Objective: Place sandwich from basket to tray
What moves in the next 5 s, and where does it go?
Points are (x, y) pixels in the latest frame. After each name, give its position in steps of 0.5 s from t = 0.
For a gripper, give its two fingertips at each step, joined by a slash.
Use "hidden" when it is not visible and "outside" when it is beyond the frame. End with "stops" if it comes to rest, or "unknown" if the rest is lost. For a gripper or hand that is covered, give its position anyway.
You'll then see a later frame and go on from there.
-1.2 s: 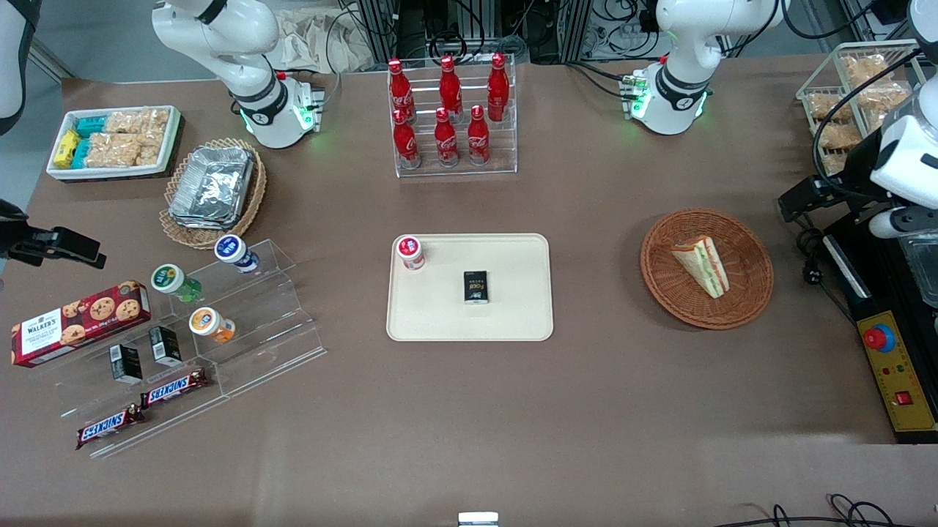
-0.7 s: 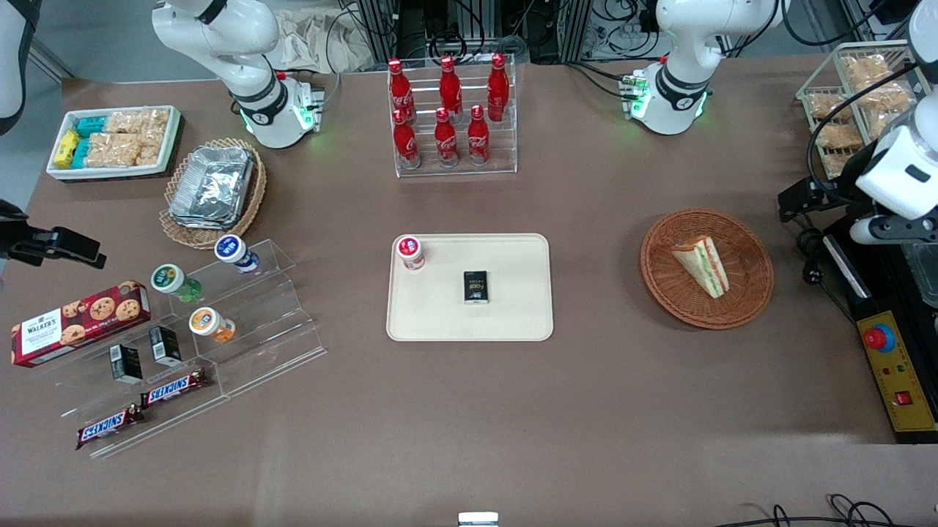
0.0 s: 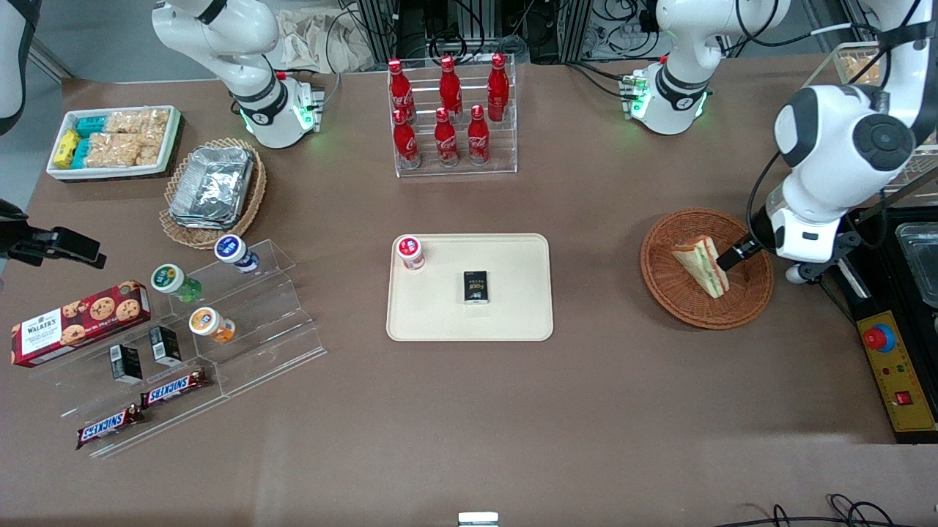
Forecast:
wrapped triangular sandwich: (702, 265) (702, 265) (702, 265) (709, 267) (699, 256) (648, 253) (551, 276) (525, 287) stops
right gripper: (747, 269)/(753, 249) (722, 271)/(736, 253) (702, 272)/(721, 258) (707, 273)/(724, 261) (696, 261)/(715, 252) (642, 255)/(664, 250) (542, 277)/(562, 275) (516, 289)/(535, 287) (520, 291)/(543, 289) (576, 278)/(600, 272) (708, 249)/(723, 235)

